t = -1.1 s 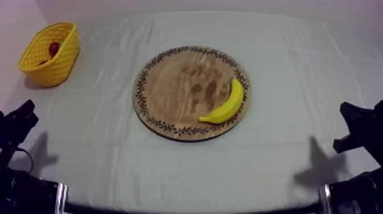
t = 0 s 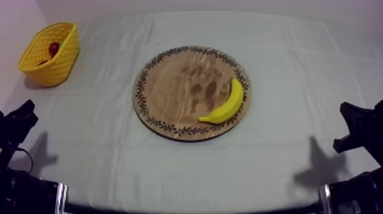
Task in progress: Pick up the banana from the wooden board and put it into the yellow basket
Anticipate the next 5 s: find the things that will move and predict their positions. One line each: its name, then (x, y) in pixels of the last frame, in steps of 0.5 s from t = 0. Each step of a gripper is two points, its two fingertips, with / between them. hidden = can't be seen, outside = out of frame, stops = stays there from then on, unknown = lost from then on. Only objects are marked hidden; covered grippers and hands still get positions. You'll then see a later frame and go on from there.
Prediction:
robot's left gripper: (31, 104)/(31, 104) (31, 104)/(31, 104) (31, 104)/(31, 104) (31, 105)/(31, 105) (31, 103)/(31, 103) (31, 94)/(31, 94) (20, 54)/(20, 54) (48, 11)/(48, 11) (124, 12)/(124, 12) (191, 34)/(194, 35) (188, 45)/(224, 65)

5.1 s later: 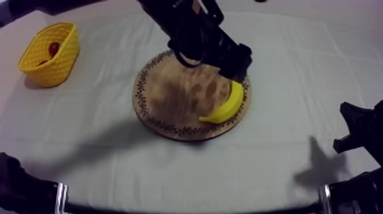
yellow banana: (228, 107) (228, 107) (228, 107) (228, 107) (228, 99) (225, 86) (148, 49) (68, 17) (41, 34) (54, 56) hidden
robot's left gripper: (192, 48)/(230, 70) (208, 68)/(242, 92) (215, 82)/(244, 105) (213, 88)/(240, 108) (217, 95)/(234, 107) (217, 71)/(229, 78) (148, 24)/(160, 28) (62, 12)/(72, 12) (26, 26)/(37, 24) (12, 26)/(38, 20) (2, 12)/(13, 6)

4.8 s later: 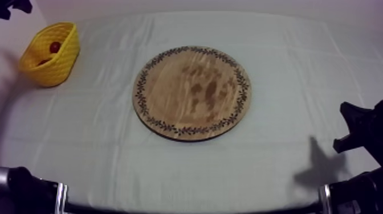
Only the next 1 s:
robot's left gripper: (5, 16)/(27, 9) outside (11, 72)/(11, 72)

